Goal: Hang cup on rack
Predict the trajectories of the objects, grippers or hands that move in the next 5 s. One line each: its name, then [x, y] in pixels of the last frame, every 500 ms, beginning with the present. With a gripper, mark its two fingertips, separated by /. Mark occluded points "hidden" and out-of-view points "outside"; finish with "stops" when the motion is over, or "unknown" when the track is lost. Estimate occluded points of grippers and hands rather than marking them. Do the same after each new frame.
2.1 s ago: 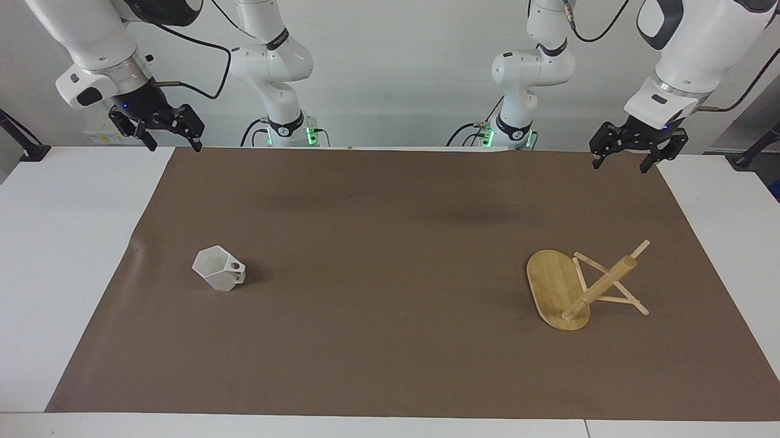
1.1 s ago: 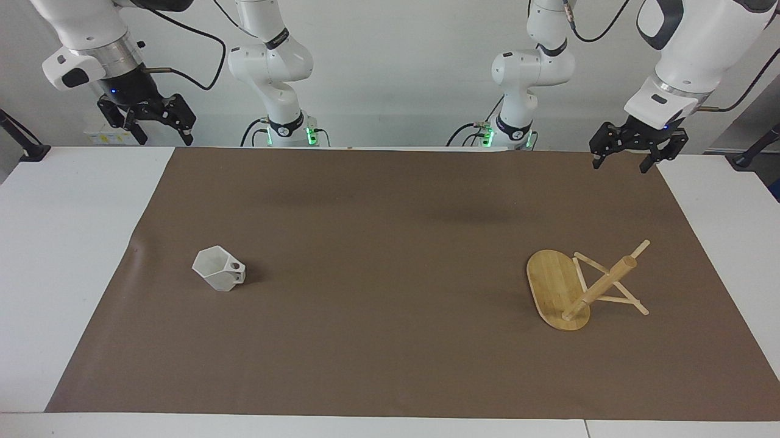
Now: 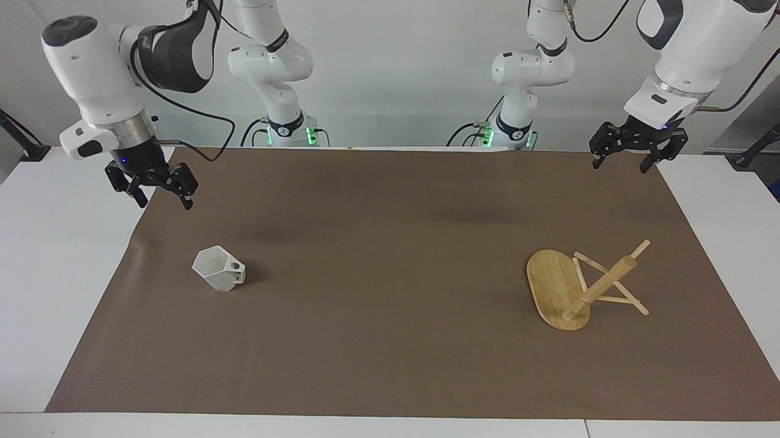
white hexagonal cup: [218, 268] [218, 268] [218, 268] [218, 268] [218, 268] [222, 267] [242, 258] [296, 234] [359, 211] [389, 197] [463, 179]
robot's left gripper: [598, 165]/[642, 169] [598, 165]/[642, 169] [598, 165]/[642, 169] [598, 165]/[642, 169] [598, 165]/[642, 169] [598, 165]/[642, 169] [601, 165]/[645, 168] [597, 163]/[642, 170] [576, 176]/[618, 193] [563, 182]/[600, 208] [525, 181]/[552, 212]
robot's right gripper: [150, 226]/[191, 228] [169, 259]/[206, 262] [179, 258]/[215, 260] [180, 263]/[209, 265] [188, 266]/[201, 267] [198, 266]/[199, 266] [237, 257]/[238, 257] [273, 237]/[275, 236] [336, 215]/[337, 214] [389, 193]/[390, 192] [435, 187]/[436, 186]

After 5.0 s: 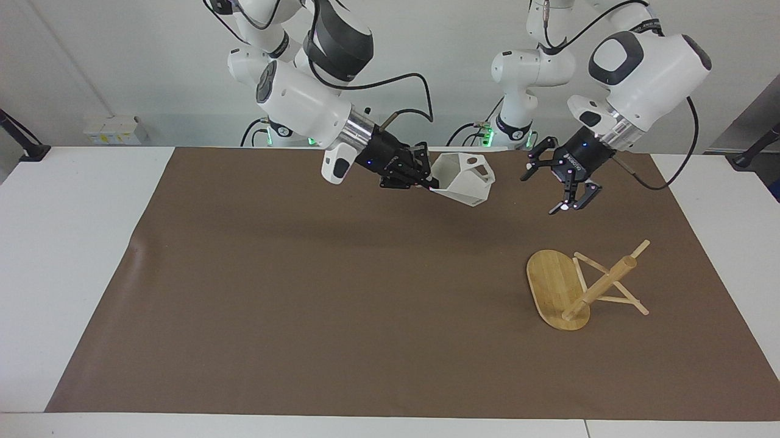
robot's left gripper: [528, 181]/[555, 212] [507, 177]/[527, 209] [490, 173]/[507, 203] [479, 173]/[495, 202] [477, 180]/[496, 208] [477, 182]/[497, 209] [476, 182]/[496, 209] stops
robot's right gripper: [433, 187]/[434, 186] [444, 188]/[446, 187] [445, 188]/[446, 187] [445, 188]/[447, 187] [447, 189]/[448, 188] [449, 188]/[451, 187] [449, 189]/[451, 188] [448, 191]/[449, 190] [448, 191]/[449, 190] [448, 191]/[449, 190] [436, 197]/[457, 184]

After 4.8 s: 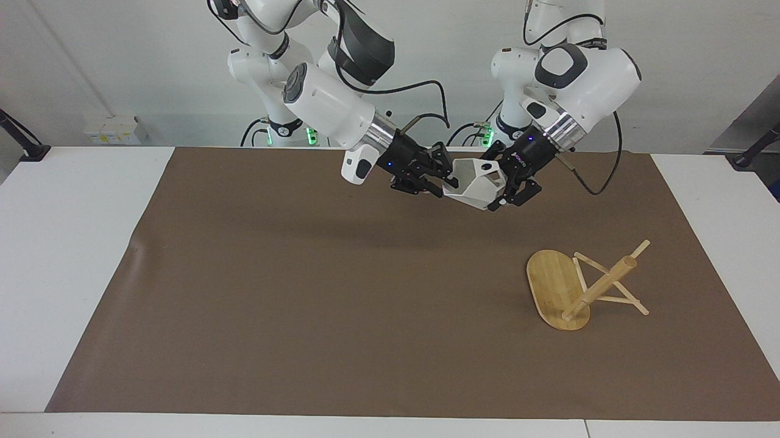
white hexagonal cup: [474, 184] [476, 185] [488, 191] [510, 212] [522, 233] [535, 248] [553, 266] [562, 271] [571, 271] [579, 270] [583, 272]
robot's left gripper: [474, 186]/[490, 208] [475, 187]/[491, 209] [493, 196]/[513, 218] [513, 211]/[539, 230] [515, 231]/[543, 247] [535, 248]/[567, 262] [539, 256]/[571, 268] [541, 260]/[573, 267] [546, 259]/[576, 263] [551, 257]/[579, 258] [554, 261]/[581, 261]
robot's right gripper: [444, 193]/[456, 185] [426, 199]/[459, 179] [362, 213]/[398, 199] [245, 206]/[290, 205] [168, 209]/[215, 210] [156, 208]/[203, 209] [156, 202]/[199, 204] [164, 190]/[207, 193] [147, 171]/[191, 175] [143, 166]/[187, 171] [147, 156]/[191, 159]

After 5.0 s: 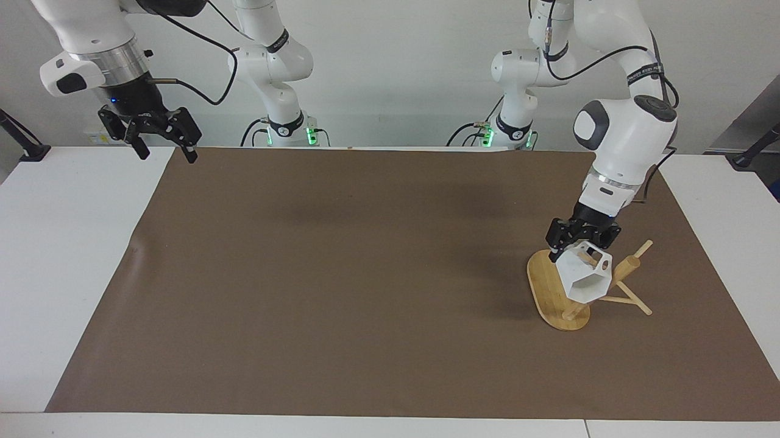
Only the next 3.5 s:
robot's left gripper: [554, 261]/[581, 261] [551, 256]/[586, 256] [556, 239]/[594, 239] [563, 211]/[604, 214] [581, 181]/[625, 187] [587, 159]/[633, 166] [594, 157]/[640, 163] [599, 158]/[643, 162]

